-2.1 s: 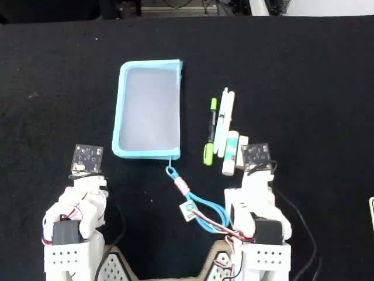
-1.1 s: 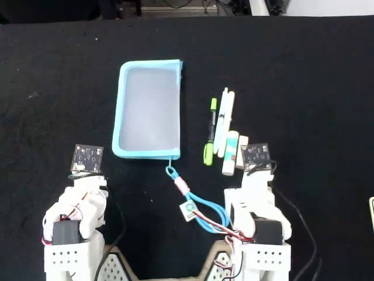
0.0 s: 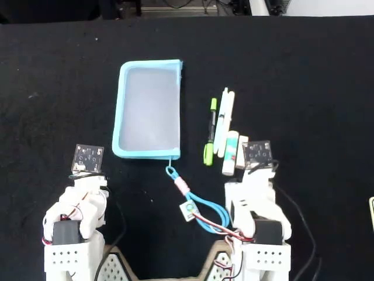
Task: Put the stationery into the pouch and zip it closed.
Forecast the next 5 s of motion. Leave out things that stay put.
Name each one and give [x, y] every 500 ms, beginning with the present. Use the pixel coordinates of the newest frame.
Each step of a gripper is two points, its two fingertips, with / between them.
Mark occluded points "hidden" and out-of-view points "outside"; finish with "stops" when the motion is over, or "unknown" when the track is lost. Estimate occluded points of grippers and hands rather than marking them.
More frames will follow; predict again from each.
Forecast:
blue mesh zipper pouch: [148, 109] [148, 109] [148, 109] [148, 109] [148, 109] [148, 109] [148, 109] [148, 109] [148, 109] [162, 119] [164, 124]
left gripper: [93, 191]/[97, 191] [93, 191]/[97, 191] [39, 150]/[44, 149] [31, 138]/[35, 135] [72, 145]/[76, 142] [75, 149]/[79, 147] [80, 151]/[85, 150] [89, 159]/[95, 158] stops
right gripper: [240, 177]/[244, 177] [230, 152]/[234, 151] [228, 142]/[232, 140] [224, 147]/[227, 145] [195, 152]/[200, 149] [181, 169]/[186, 165] [179, 174]/[184, 169] [181, 181]/[187, 177] [182, 188]/[188, 184] [218, 173]/[223, 170] [218, 181]/[224, 176]

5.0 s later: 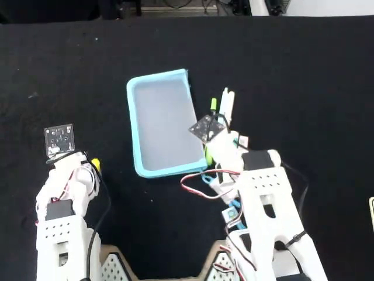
blue mesh zipper pouch: [164, 124] [164, 124] [164, 124] [164, 124] [165, 124] [160, 122] [144, 125] [144, 117] [138, 112] [144, 115] [137, 104]
left gripper: [91, 160]/[96, 159] [91, 160]/[96, 159] [91, 160]/[96, 159] [91, 160]/[96, 159] [91, 160]/[96, 159] [91, 159]/[96, 158] [92, 156]/[97, 155] [107, 161]/[112, 160] [112, 161]/[118, 160] [116, 162]/[121, 162] [118, 164]/[124, 163]
right gripper: [218, 181]/[224, 176] [203, 177]/[211, 170] [200, 174]/[209, 166] [199, 172]/[205, 166] [199, 169]/[203, 164] [188, 161]/[192, 157] [154, 168]/[158, 163] [142, 160]/[145, 155] [130, 150]/[133, 146] [141, 154]/[144, 150] [126, 142]/[131, 138]

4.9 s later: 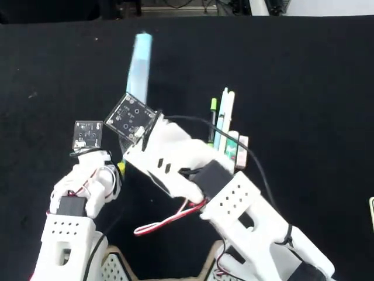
blue mesh zipper pouch: [136, 102] [140, 111] [151, 112] [164, 108] [179, 113] [189, 121] [190, 121] [191, 121] [191, 119] [191, 116] [191, 114]
left gripper: [118, 163]/[123, 163] [120, 165]/[125, 164] [119, 166]/[124, 166] [115, 163]/[120, 163] [114, 163]/[119, 162] [113, 156]/[117, 155] [133, 147]/[137, 147] [139, 144]/[144, 144] [149, 150]/[154, 150] [148, 151]/[153, 151] [146, 150]/[151, 150]
right gripper: [124, 137]/[129, 133] [134, 162]/[138, 158] [127, 159]/[131, 155] [150, 154]/[154, 150] [187, 157]/[192, 153] [216, 167]/[221, 163] [220, 174]/[225, 169] [219, 176]/[225, 171] [219, 171]/[225, 166] [221, 169]/[226, 165] [222, 169]/[228, 165]

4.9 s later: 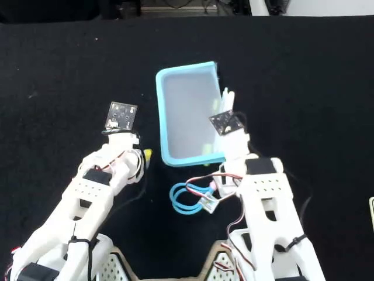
blue mesh zipper pouch: [191, 114] [191, 114] [191, 114] [190, 116] [188, 120] [187, 123] stops
right gripper: [222, 168]/[228, 164] [220, 171]/[226, 168] [218, 175]/[225, 173] [216, 179]/[223, 176] [213, 178]/[219, 173] [211, 177]/[217, 171] [210, 179]/[217, 173] [214, 173]/[219, 168] [214, 177]/[220, 172] [212, 179]/[217, 174] [211, 174]/[216, 170]

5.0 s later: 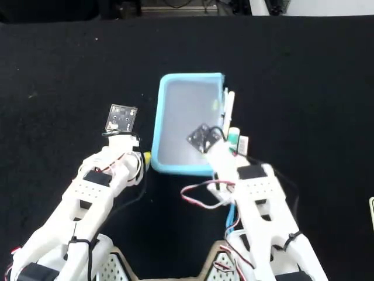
blue mesh zipper pouch: [188, 125] [182, 114] [183, 116] [173, 102] [161, 105] [168, 114] [162, 117] [165, 112] [167, 106] [165, 105] [163, 105]
left gripper: [146, 153]/[150, 153] [139, 150]/[144, 149] [149, 148]/[156, 147] [150, 157]/[156, 157] [148, 161]/[154, 162] [111, 156]/[116, 156] [96, 158]/[102, 158] [111, 160]/[117, 161] [125, 163]/[131, 163] [120, 159]/[125, 159] [109, 152]/[115, 152]
right gripper: [211, 174]/[216, 170] [206, 160]/[211, 155] [207, 162]/[212, 157] [184, 147]/[189, 143] [157, 150]/[161, 146] [127, 163]/[131, 159] [120, 161]/[123, 157] [128, 161]/[132, 157] [136, 160]/[140, 156] [139, 162]/[143, 158] [141, 164]/[144, 159]

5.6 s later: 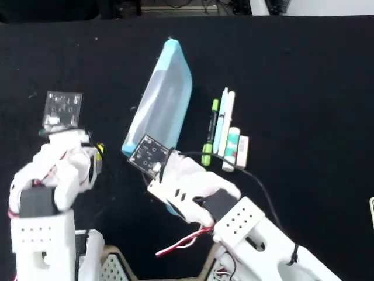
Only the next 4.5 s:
blue mesh zipper pouch: [160, 105] [151, 108] [142, 112] [137, 114] [135, 114] [137, 111] [145, 112] [133, 114] [135, 123] [135, 121]
left gripper: [97, 145]/[102, 144] [108, 154]/[113, 153] [119, 162]/[124, 163] [125, 167]/[130, 168] [123, 165]/[128, 167] [121, 160]/[126, 161] [112, 154]/[118, 154] [87, 137]/[93, 138] [71, 128]/[77, 127] [89, 138]/[97, 134]
right gripper: [143, 166]/[146, 162] [143, 167]/[147, 163] [143, 169]/[147, 165] [143, 170]/[147, 166] [143, 170]/[146, 166] [142, 168]/[146, 164] [141, 165]/[144, 161] [146, 154]/[150, 150] [150, 139]/[154, 135] [148, 128]/[152, 125]

